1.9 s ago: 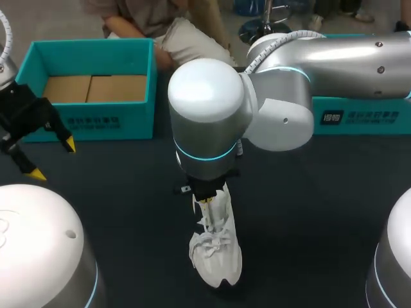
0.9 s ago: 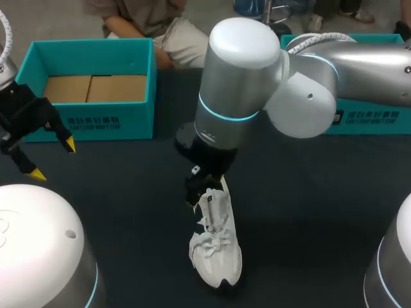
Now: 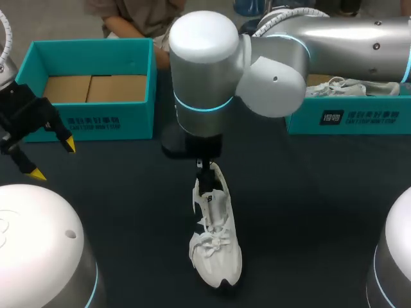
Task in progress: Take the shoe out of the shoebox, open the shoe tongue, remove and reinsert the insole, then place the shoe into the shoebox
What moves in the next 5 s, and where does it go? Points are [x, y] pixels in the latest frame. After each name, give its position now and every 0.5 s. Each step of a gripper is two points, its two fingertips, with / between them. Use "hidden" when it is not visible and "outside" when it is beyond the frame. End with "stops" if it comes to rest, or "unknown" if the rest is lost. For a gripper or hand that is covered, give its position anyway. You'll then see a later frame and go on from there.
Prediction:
white sneaker: [216, 227] [216, 227] [216, 227] [216, 227] [216, 227] [219, 227] [225, 223] [232, 211] [240, 186] [249, 150] [245, 146]
robot's right gripper: [205, 192]/[204, 160] [206, 188]/[202, 157] [207, 182]/[205, 151] [211, 180]/[210, 151] [210, 183]/[210, 155] [212, 180]/[212, 163] [212, 177]/[212, 174] [209, 171]/[209, 168] [218, 133]/[217, 130] [225, 90]/[225, 87] [222, 89]/[222, 86]

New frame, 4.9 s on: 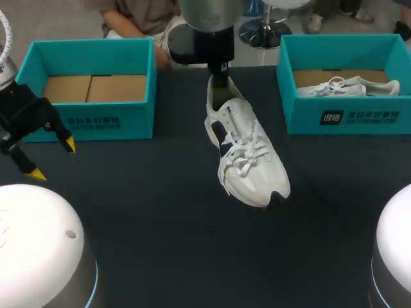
white sneaker: [245, 146] [245, 146] [262, 131] [304, 94] [340, 63] [351, 57] [362, 50] [385, 38] [394, 30] stops
robot's right gripper: [222, 89]/[222, 86] [222, 89]/[222, 86] [222, 88]/[222, 85] [272, 45]/[272, 42] [333, 9]/[333, 7] [339, 6]/[339, 4] [346, 2]/outside outside outside stops

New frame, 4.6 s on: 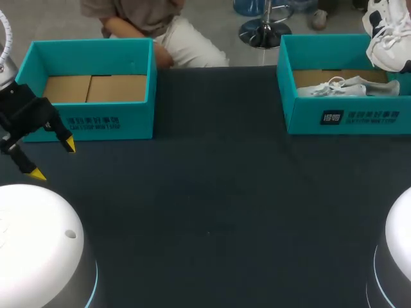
white sneaker: [395, 26] [391, 27] [371, 26] [365, 24] [361, 23] [354, 22] [352, 24] [353, 34] [354, 46] [354, 55] [353, 59]
robot's right gripper: outside outside outside outside outside [398, 6]/[401, 5] [403, 12]/[406, 11] [403, 22]/[406, 22] [401, 38]/[404, 38] [401, 46]/[404, 46] [398, 50]/[400, 50]

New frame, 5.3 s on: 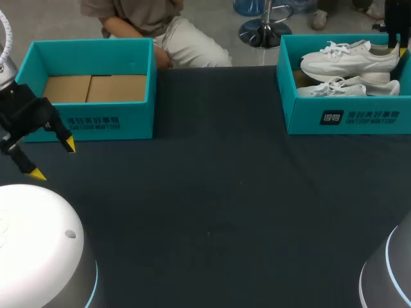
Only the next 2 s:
white sneaker: [351, 63] [350, 67] [348, 72] stops
robot's right gripper: [397, 55]/[399, 55] [393, 66]/[396, 66] [391, 72]/[395, 72] [378, 59]/[403, 60] [368, 39]/[399, 42]

